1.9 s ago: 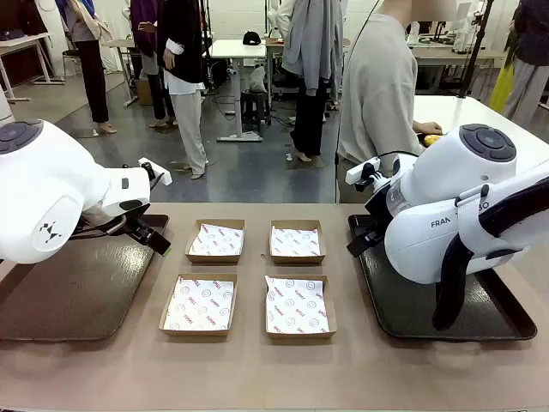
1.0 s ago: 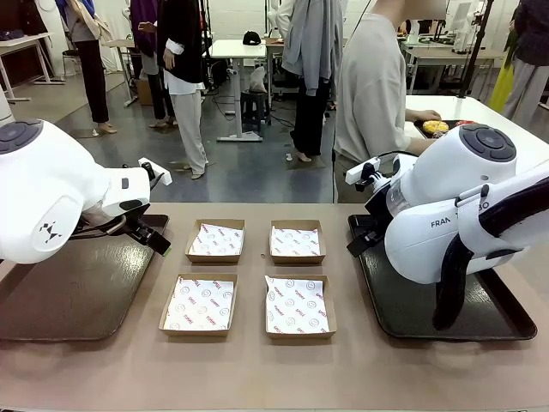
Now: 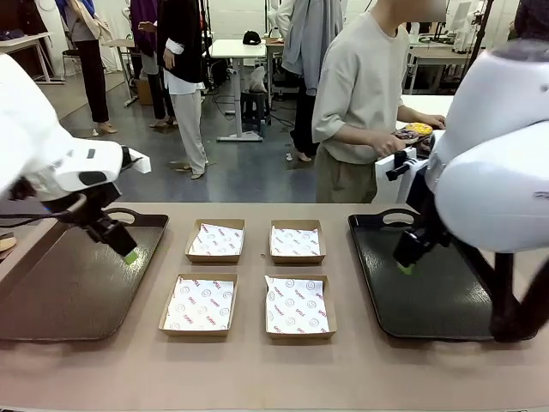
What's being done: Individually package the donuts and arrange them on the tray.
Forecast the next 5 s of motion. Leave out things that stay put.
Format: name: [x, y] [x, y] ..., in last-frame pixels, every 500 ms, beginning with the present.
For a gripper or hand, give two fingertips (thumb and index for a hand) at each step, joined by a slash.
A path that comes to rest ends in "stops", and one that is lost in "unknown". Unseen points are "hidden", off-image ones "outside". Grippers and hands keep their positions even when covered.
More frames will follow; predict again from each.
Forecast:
black serving tray: [417, 139] [372, 141] [323, 140] [290, 149] [275, 159] [260, 165] [248, 171] [242, 173] [250, 170] [265, 167] [269, 165]
chocolate donut with colorful sprinkles: [425, 144] [365, 142] [306, 138] [269, 146] [251, 155] [237, 163] [223, 171] [217, 175] [226, 171] [241, 168] [245, 166]
red glazed donut: hidden [371, 139] [340, 138] [306, 151] [293, 161] [283, 166] [271, 171] [264, 174] [273, 172] [287, 169] [290, 167]
dark donut with white and purple sprinkles: [405, 136] [349, 132] [301, 127] [279, 134] [266, 140] [247, 146] [231, 153] [223, 156] [232, 152] [247, 149] [251, 147]
yellow glazed donut: [419, 130] [373, 129] [332, 128] [313, 139] [304, 146] [288, 150] [273, 154] [265, 156] [274, 153] [288, 151] [292, 150]
hand on the left: [404, 143]/[397, 153] [335, 134]/[329, 144] [275, 126]/[268, 136] [247, 131]/[238, 138] [231, 138]/[222, 144] [208, 147]/[200, 153] [191, 156]/[182, 163] [182, 161]/[175, 167] [193, 157]/[185, 163] [208, 153]/[200, 160] [212, 152]/[205, 159]
hand on the right: [437, 124]/[447, 126] [399, 130]/[409, 132] [362, 135]/[371, 138] [343, 150]/[351, 156] [336, 158]/[343, 166] [324, 160]/[333, 167] [311, 163]/[320, 170] [304, 165]/[313, 171] [311, 162]/[321, 168] [325, 160]/[334, 167] [329, 159]/[337, 166]
robot's left gripper: [133, 260]/[104, 239] [106, 257]/[77, 234] [122, 247]/[93, 240] [111, 189]/[107, 224] [40, 178]/[52, 225] [30, 194]/[36, 239] [31, 193]/[38, 238] [31, 193]/[38, 238] [31, 193]/[38, 238] [32, 192]/[39, 237] [100, 161]/[75, 199]
robot's right gripper: [440, 244]/[404, 267] [467, 252]/[428, 279] [443, 248]/[406, 258] [457, 216]/[447, 184] [523, 246]/[537, 198] [533, 278]/[538, 232] stops

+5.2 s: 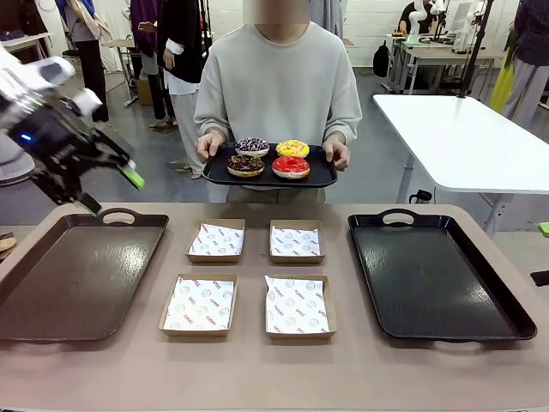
black serving tray: [270, 165] [273, 163] [274, 163] [276, 162] [276, 161] [274, 161] [273, 161] [273, 160] [274, 159] [276, 157] [281, 157]
chocolate donut with colorful sprinkles: [245, 166] [249, 164] [251, 163] [252, 163] [253, 162] [251, 162] [250, 161] [250, 161] [250, 159] [253, 157] [251, 154]
red glazed donut: [291, 167] [294, 165] [295, 165] [296, 164] [297, 164] [295, 163] [293, 163] [294, 162] [295, 162] [297, 159] [301, 158]
dark donut with white and purple sprinkles: [252, 147] [255, 146] [256, 145] [258, 145] [258, 144] [256, 144] [256, 144] [256, 143] [256, 142] [258, 140] [261, 139]
paper-lined cardboard box: [199, 305] [199, 305] [199, 305] [199, 305] [199, 305] [199, 305] [199, 304] [199, 302] [194, 272] [187, 211] [189, 183]
hand on the left: [214, 152]/[206, 159] [216, 151]/[209, 157] [218, 150]/[212, 157] [220, 149]/[213, 156] [220, 148]/[214, 156] [218, 148]/[212, 156] [217, 148]/[211, 155] [217, 148]/[211, 155] [218, 146]/[212, 153] [220, 143]/[213, 150] [227, 141]/[218, 147]
robot's left gripper: [137, 182]/[99, 209] [177, 258]/[130, 265] [189, 283]/[145, 288] [191, 283]/[148, 288] [190, 287]/[146, 291] [180, 302]/[166, 303] [175, 303]/[173, 303] [174, 302]/[173, 302] [167, 267]/[167, 267] [159, 190]/[158, 190] [163, 175]/[163, 175]

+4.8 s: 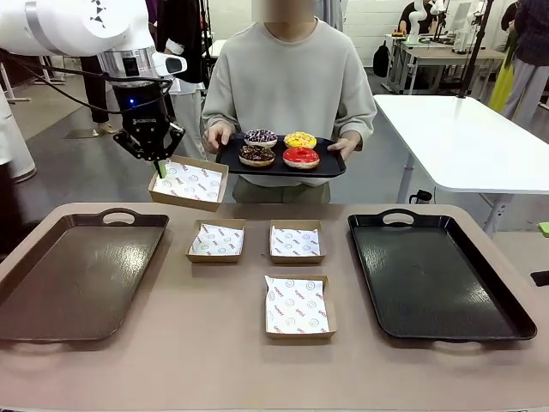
black serving tray: [280, 156] [281, 158] [282, 160] [282, 161] [286, 164] [287, 165] [279, 164] [265, 166] [264, 163] [265, 161] [271, 157]
chocolate donut with colorful sprinkles: [256, 155] [244, 152] [231, 148] [218, 145] [198, 178] [199, 188] [199, 188] [166, 171] [75, 191] [77, 242] [81, 256]
red glazed donut: [301, 157] [301, 159] [302, 160] [302, 162] [306, 165] [307, 166] [298, 165] [287, 167] [285, 165] [285, 161] [291, 158]
dark donut with white and purple sprinkles: [261, 138] [260, 141] [260, 143] [260, 146] [262, 149] [262, 149] [256, 149] [244, 150] [244, 148] [246, 146] [251, 142]
yellow glazed donut: [300, 141] [300, 142] [299, 144] [298, 146] [301, 148] [302, 148] [295, 149] [284, 151] [284, 150] [285, 147] [291, 144]
paper-lined cardboard box: [189, 183] [189, 183] [190, 183] [190, 184] [190, 185] [190, 187] [190, 187] [156, 168] [63, 187] [68, 236] [71, 251]
hand on the left: [225, 142]/[216, 148] [230, 141]/[220, 146] [234, 140]/[225, 144] [239, 140]/[229, 142] [224, 181]/[208, 183] [228, 158]/[208, 163] [208, 153]/[203, 163] [206, 154]/[198, 159] [204, 154]/[199, 161] [206, 151]/[201, 159] [212, 148]/[208, 154]
hand on the right: [329, 148]/[342, 159] [328, 148]/[342, 159] [327, 149]/[342, 160] [327, 150]/[341, 161] [329, 152]/[344, 161] [330, 152]/[345, 161] [323, 154]/[338, 162] [312, 155]/[327, 164] [312, 154]/[327, 163] [313, 153]/[328, 161] [318, 149]/[333, 158]
robot's left gripper: [162, 175]/[161, 175] [164, 173]/[164, 173] [164, 175]/[163, 175] [164, 175]/[163, 175] [164, 175]/[163, 175] [163, 175]/[163, 175] [164, 176]/[163, 176] [130, 156]/[129, 156] [38, 176]/[37, 176] [41, 229]/[40, 229] [46, 244]/[45, 244]
robot's right gripper: [534, 279]/[539, 232] [534, 279]/[539, 232] [534, 279]/[539, 232] [534, 279]/[539, 232] [534, 279]/[539, 232] [534, 279]/[539, 232] [534, 279]/[539, 232] [513, 239]/[497, 197] [414, 251]/[367, 227] [374, 280]/[327, 269] [359, 277]/[314, 269]

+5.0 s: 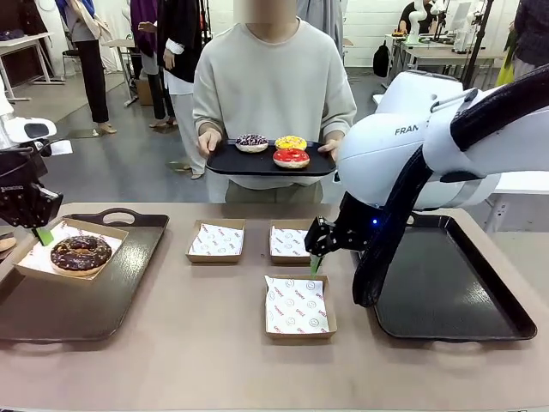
chocolate donut with colorful sprinkles: [81, 256] [84, 259] [90, 270] [92, 288] [93, 295] [93, 299] stops
paper-lined cardboard box: [71, 251] [74, 254] [79, 265] [81, 282] [83, 290] [84, 294] stops
paper-lined cardboard box: [299, 306] [299, 306] [299, 306] [299, 306] [299, 306] [299, 306] [298, 306] [296, 307] [291, 282] [287, 195] [288, 173]
robot's left gripper: [46, 244]/[45, 244] [46, 246]/[46, 246] [54, 261]/[53, 261] [53, 277]/[53, 277] [55, 283]/[55, 283] [73, 284]/[39, 284] [77, 281]/[35, 282] [77, 281]/[34, 281] [81, 268]/[43, 274] outside outside
robot's right gripper: [359, 277]/[314, 269] [358, 281]/[313, 274] [347, 290]/[302, 287] [349, 305]/[305, 304] [349, 309]/[306, 307] [332, 310]/[321, 310] [327, 309]/[326, 309] [326, 309]/[325, 309] [323, 285]/[323, 285] [322, 194]/[322, 194] [319, 174]/[318, 173]

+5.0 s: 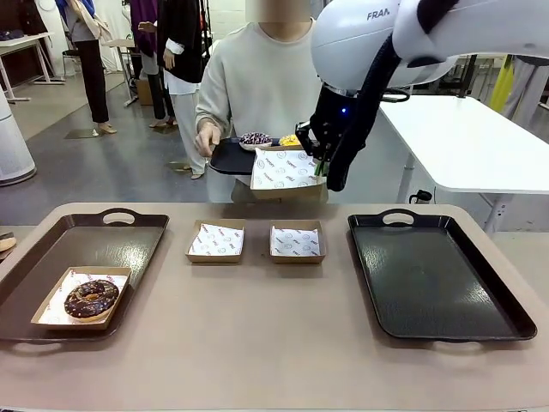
black serving tray: [273, 157] [273, 158] [274, 161] [275, 161] [276, 165] [274, 164] [269, 165] [264, 165] [259, 166] [266, 164] [274, 162]
red glazed donut: hidden hidden [292, 160] [285, 128] [298, 176] [294, 179] [327, 187] [360, 194] [393, 201] [402, 225] [412, 248]
dark donut with white and purple sprinkles: [256, 142] hidden [255, 148] [256, 147] [257, 150] [254, 149] [249, 150] [244, 150] [238, 150] [246, 149] [254, 147]
yellow glazed donut: [294, 143] [295, 143] [295, 145] [293, 146] [295, 147] [293, 148] [288, 148] [283, 149] [278, 150] [286, 149] [293, 148]
paper-lined cardboard box: [288, 173] [295, 177] [296, 179] [297, 179] [297, 180] [297, 181] [333, 188] [368, 195] [404, 203] [413, 225] [422, 247]
hand on the left: [215, 142]/[209, 154] [272, 148]/[280, 154] [290, 152]/[306, 154] [301, 118]/[293, 129] [317, 176]/[302, 185] [285, 133]/[271, 140] [258, 141]/[246, 148] [230, 148]/[220, 155] [203, 156]/[195, 163] [211, 154]/[203, 160] [219, 152]/[211, 157]
hand on the right: outside outside outside outside outside outside outside outside [306, 154]/[322, 163] [314, 153]/[329, 163] [321, 153]/[336, 162]
robot's left gripper: outside outside outside outside outside outside outside outside [83, 193]/[67, 215] [158, 216]/[130, 220] [191, 236]/[161, 228]
robot's right gripper: [319, 174]/[318, 173] [330, 181]/[329, 180] [327, 178]/[326, 178] [328, 177]/[327, 177] [328, 177]/[327, 177] [328, 177]/[327, 177] [328, 177]/[327, 177] [338, 176]/[337, 176] [432, 194]/[432, 194] [465, 244]/[464, 244] [461, 256]/[460, 256]

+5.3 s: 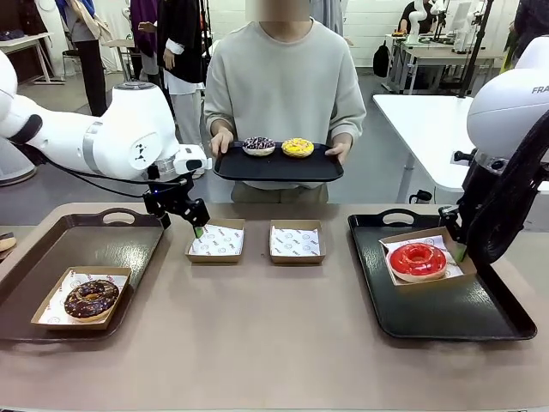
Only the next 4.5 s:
red glazed donut: [418, 263] [418, 263] [418, 263] [415, 272] [411, 282] [408, 286] [407, 289] [405, 292] stops
paper-lined cardboard box: [427, 260] [427, 261] [427, 262] [424, 270] [420, 280] [417, 284] [414, 288] [414, 290] stops
robot's left gripper: [198, 236]/[168, 228] [202, 233]/[171, 226] [201, 234]/[171, 226] [200, 225]/[167, 223] [201, 226]/[167, 228] [203, 231]/[169, 233] [204, 232]/[171, 234] [206, 232]/[172, 234] [205, 232]/[178, 234] [198, 235]/[190, 235]
robot's right gripper: [460, 258]/[459, 258] [460, 259]/[459, 259] [460, 259]/[459, 259] [459, 267]/[458, 267] [451, 275]/[450, 275] [446, 283]/[446, 283] [444, 286]/[443, 286] [448, 287]/[433, 286] [454, 286]/[424, 283] [463, 284]/[419, 280]

